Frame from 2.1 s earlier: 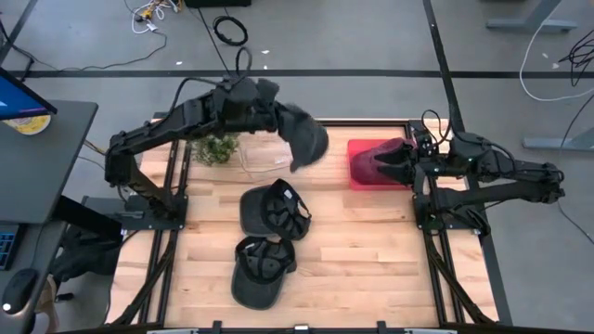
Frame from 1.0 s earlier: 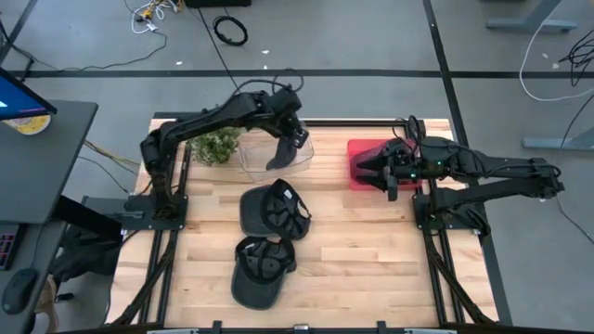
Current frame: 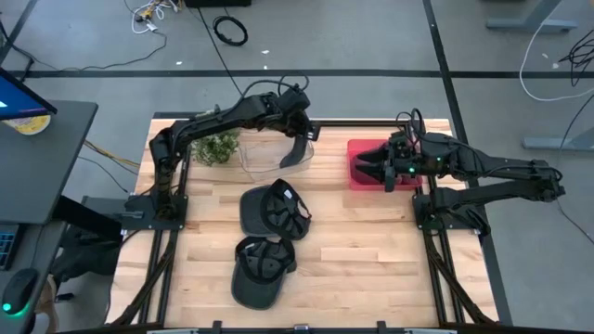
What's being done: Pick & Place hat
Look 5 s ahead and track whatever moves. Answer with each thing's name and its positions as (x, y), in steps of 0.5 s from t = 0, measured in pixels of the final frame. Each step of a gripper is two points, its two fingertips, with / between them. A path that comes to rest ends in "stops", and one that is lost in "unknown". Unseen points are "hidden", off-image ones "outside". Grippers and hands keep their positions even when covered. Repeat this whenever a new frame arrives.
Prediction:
dark gray baseball cap: (295, 146) (290, 149) (281, 152) (274, 153) (272, 153) (272, 153) (275, 153) (275, 154) (279, 153) (289, 150) (292, 150)
robot's left gripper: (307, 132)/(307, 132) (293, 135)/(293, 135) (275, 145)/(276, 145) (264, 146)/(265, 146) (256, 146)/(257, 146) (265, 146)/(269, 148) (274, 139)/(275, 140) (268, 156)/(269, 156) (267, 161)/(268, 161) (283, 151)/(284, 151) (287, 154)/(287, 154)

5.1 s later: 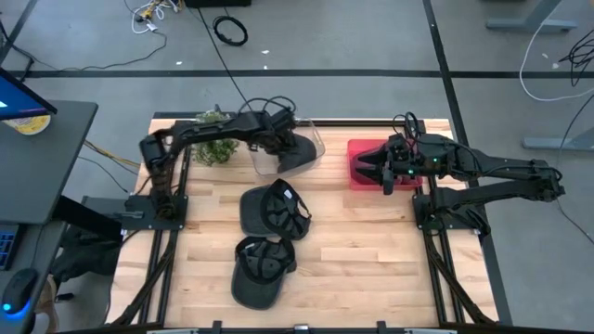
dark gray baseball cap: (292, 150) (270, 155) stops
robot's left gripper: (285, 152)/(286, 152) (262, 144)/(262, 144) (263, 146)/(266, 147) (255, 140)/(266, 140) (264, 188)/(273, 192) (257, 232)/(270, 236) (234, 272)/(250, 273) (224, 282)/(239, 285) (229, 286)/(243, 290) (233, 293)/(247, 297) (241, 294)/(244, 295)
robot's right gripper: (355, 169)/(358, 159) (354, 170)/(357, 159) (352, 171)/(355, 161) (352, 173)/(355, 163) (352, 173)/(355, 163) (353, 178)/(355, 167) (354, 182)/(356, 173) (349, 189)/(353, 183) (340, 214)/(342, 208) (338, 226)/(339, 220) (338, 226)/(339, 220)

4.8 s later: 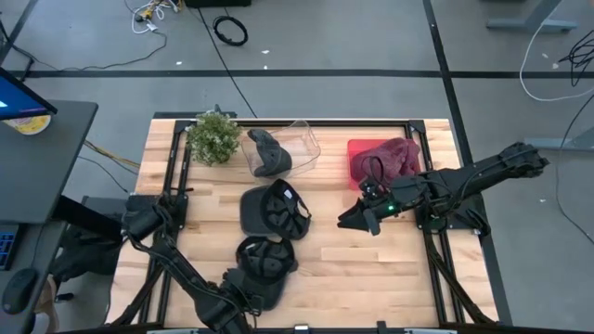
dark gray baseball cap: (265, 272) (283, 271) (302, 271) (320, 257) (332, 234) (337, 220) (360, 231) (367, 233) (372, 235) (368, 232) (363, 228)
robot's left gripper: (236, 292)/(247, 295) (241, 300)/(241, 300) (252, 290)/(253, 291) (267, 266)/(267, 267) (286, 242)/(287, 243) (270, 224)/(271, 225) (299, 228)/(299, 229) (315, 229)/(316, 230) (317, 222)/(317, 223) (315, 217)/(315, 218) (313, 217)/(314, 218)
robot's right gripper: (338, 226)/(339, 220) (339, 228)/(339, 221) (340, 229)/(339, 221) (359, 219)/(345, 214) (367, 221)/(351, 216) (391, 183)/(372, 180) (382, 210)/(358, 212) (407, 222)/(371, 227) (420, 225)/(389, 229) (413, 227)/(386, 232) (380, 233)/(378, 233)

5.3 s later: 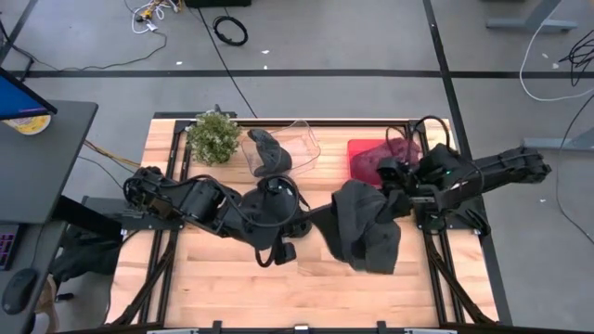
dark gray baseball cap: (360, 226) (357, 212) (353, 198) (352, 191) (343, 181) (328, 163) (314, 150) (297, 133) (289, 135) (283, 142) (281, 146)
robot's left gripper: (306, 215)/(307, 220) (302, 214)/(303, 218) (316, 193)/(322, 202) (322, 187)/(334, 205) (325, 187)/(338, 205) (323, 189)/(336, 210) (313, 179)/(328, 198) (284, 173)/(297, 193) (262, 141)/(276, 160) (259, 138)/(274, 157) (258, 129)/(273, 146)
robot's right gripper: (377, 221)/(376, 221) (367, 202)/(367, 202) (355, 188)/(355, 188) (355, 189)/(354, 189) (350, 178)/(349, 178) (332, 158)/(332, 158) (321, 148)/(320, 148) (299, 124)/(299, 124) (284, 125)/(284, 125) (284, 133)/(284, 133) (288, 144)/(289, 144)

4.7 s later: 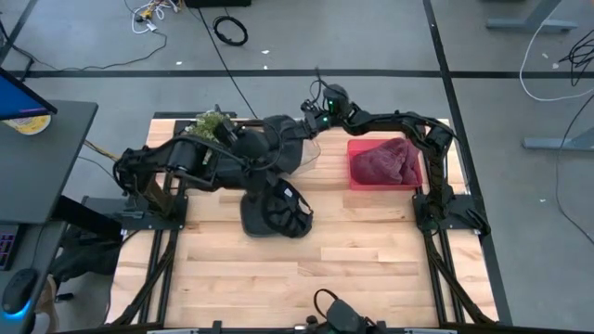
robot's left gripper: (259, 135)/(274, 154) (257, 125)/(273, 141) (256, 122)/(272, 138) (257, 123)/(272, 139) (257, 123)/(272, 139) (257, 126)/(273, 142) (257, 124)/(273, 141) (258, 124)/(274, 140) (259, 125)/(274, 142) (260, 132)/(275, 149) (265, 150)/(277, 167)
robot's right gripper: (285, 137)/(285, 137) (287, 142)/(287, 143) (283, 145)/(284, 147) (287, 137)/(288, 143) (287, 137)/(291, 143) (283, 145)/(287, 150) (283, 156)/(285, 157) (284, 159)/(285, 159) (290, 152)/(293, 157) (305, 134)/(307, 139) (336, 173)/(342, 165)

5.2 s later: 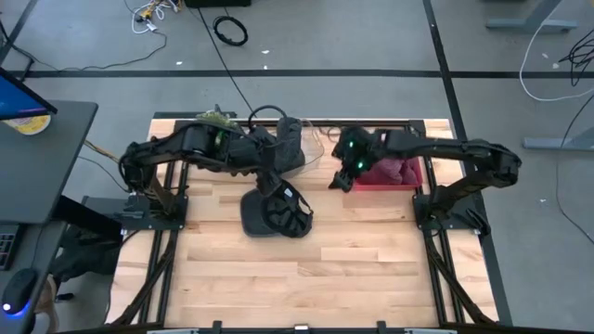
dark gray baseball cap: (276, 209) (276, 209) (276, 209) (276, 209) (276, 209) (276, 209) (277, 210) (285, 215) (301, 219) (316, 189) (317, 133)
robot's left gripper: (264, 153)/(276, 170) (265, 182)/(277, 196) (254, 198)/(264, 214) (238, 198)/(249, 209) (240, 194)/(251, 202) (247, 192)/(257, 201) (250, 196)/(258, 204) (255, 206)/(256, 207) (269, 217)/(269, 218) (281, 189)/(281, 190) (270, 141)/(270, 142)
robot's right gripper: (330, 187)/(335, 179) (326, 202)/(328, 199) (324, 209)/(324, 208) (323, 214)/(323, 213) (319, 212)/(319, 211) (317, 211)/(318, 211) (317, 211)/(318, 211) (317, 211)/(317, 211) (318, 203)/(318, 203) (338, 166)/(338, 165) (341, 159)/(340, 159)

